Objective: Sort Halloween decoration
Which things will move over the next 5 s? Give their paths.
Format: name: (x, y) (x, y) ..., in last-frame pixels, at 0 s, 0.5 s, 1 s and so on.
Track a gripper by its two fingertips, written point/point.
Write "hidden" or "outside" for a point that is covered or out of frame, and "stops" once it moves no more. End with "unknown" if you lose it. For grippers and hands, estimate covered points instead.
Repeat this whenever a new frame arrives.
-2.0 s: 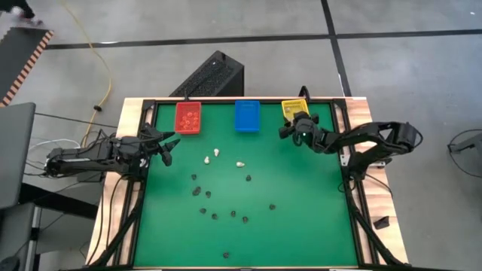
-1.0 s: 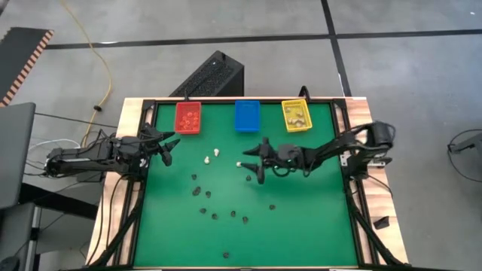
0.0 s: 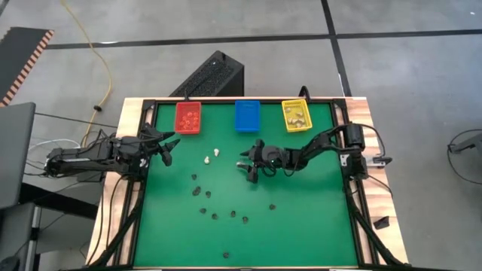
white skull ornament: (240, 164) (240, 164) (240, 164) (240, 164) (243, 160) (245, 155) (246, 153) hidden hidden hidden hidden
small black ornament: (249, 178) (249, 178) (249, 178) (237, 182) (233, 185) (229, 187) stops
robot's right gripper: (237, 165)/(240, 155) (237, 163)/(240, 153) (237, 165)/(240, 155) (233, 167)/(236, 157) (238, 165)/(239, 160) (238, 161)/(239, 157) (254, 137)/(256, 133) (286, 118)/(290, 116) (291, 117)/(295, 116) (289, 114)/(298, 112) (263, 117)/(270, 109)

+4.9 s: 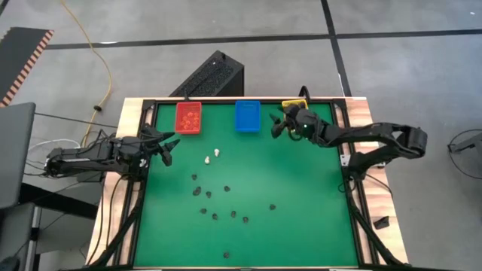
white skull ornament: (216, 152) (216, 152) (216, 152) (216, 152) (216, 152) (216, 151) (219, 147) (235, 126) (268, 118) (296, 112) (297, 116)
robot's right gripper: (269, 113)/(278, 106) (236, 142)/(241, 132) (218, 148)/(223, 138) (211, 154)/(217, 144) (214, 155)/(219, 147) (216, 152)/(218, 150) (215, 148)/(217, 146) (237, 124)/(238, 121) (281, 116)/(283, 113) (299, 112)/(301, 111) (295, 117)/(298, 115)

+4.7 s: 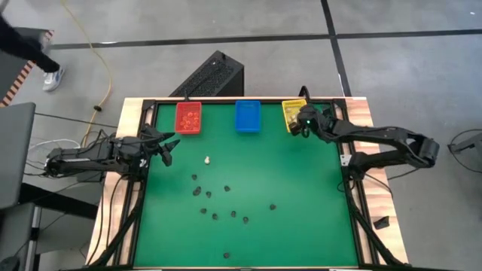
robot's right gripper: (300, 114)/(302, 113) (295, 118)/(299, 116) (297, 114)/(304, 111) (283, 112)/(290, 108) (252, 136)/(256, 129) (226, 155)/(229, 147) (204, 165)/(207, 155) (202, 163)/(206, 152) (203, 162)/(207, 152) (205, 163)/(210, 154) (208, 159)/(209, 156)

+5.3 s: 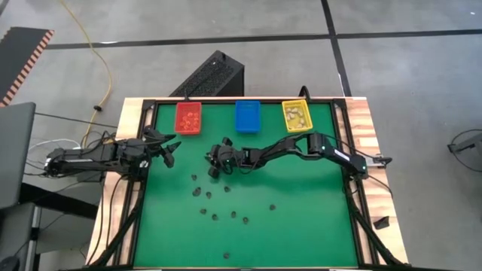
white skull ornament: (209, 158) (240, 145) (270, 131) hidden hidden hidden hidden (296, 117) stops
robot's right gripper: (207, 160)/(209, 157) (213, 148)/(214, 144) (262, 126)/(264, 123) (292, 115)/(295, 113) (291, 116)/(297, 114) (286, 114)/(294, 110) (281, 176)/(281, 167) (279, 189)/(284, 179) (268, 194)/(273, 186) (263, 191)/(268, 183) (260, 199)/(263, 190)

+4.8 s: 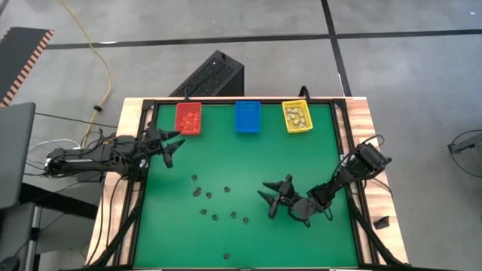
small black ornament: hidden (273, 207) (273, 207) (273, 207) (273, 206) (267, 208) (261, 184) (244, 156) (246, 124) hidden (242, 123)
robot's right gripper: (259, 191)/(263, 183) (264, 200)/(267, 192) (267, 212)/(271, 203) (267, 212)/(272, 204) (271, 212)/(273, 208) (263, 209)/(265, 206) (258, 184)/(261, 181) (241, 157)/(244, 154) (240, 125)/(244, 122) (242, 121)/(245, 118) (241, 121)/(247, 117)

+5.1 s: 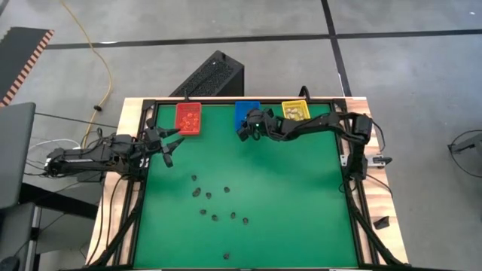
small black ornament: (245, 220) (245, 220) (245, 220) (245, 220) (245, 220) (244, 204) (242, 177) (240, 151) (244, 129) (249, 113) hidden
robot's right gripper: (242, 121)/(248, 116) (233, 159)/(235, 151) (238, 231)/(239, 221) (239, 226)/(242, 215) (242, 218)/(244, 214) (241, 217)/(243, 213) (236, 197)/(238, 192) (235, 155)/(238, 151) (241, 121)/(244, 118) (244, 114)/(247, 112) (246, 116)/(250, 113)

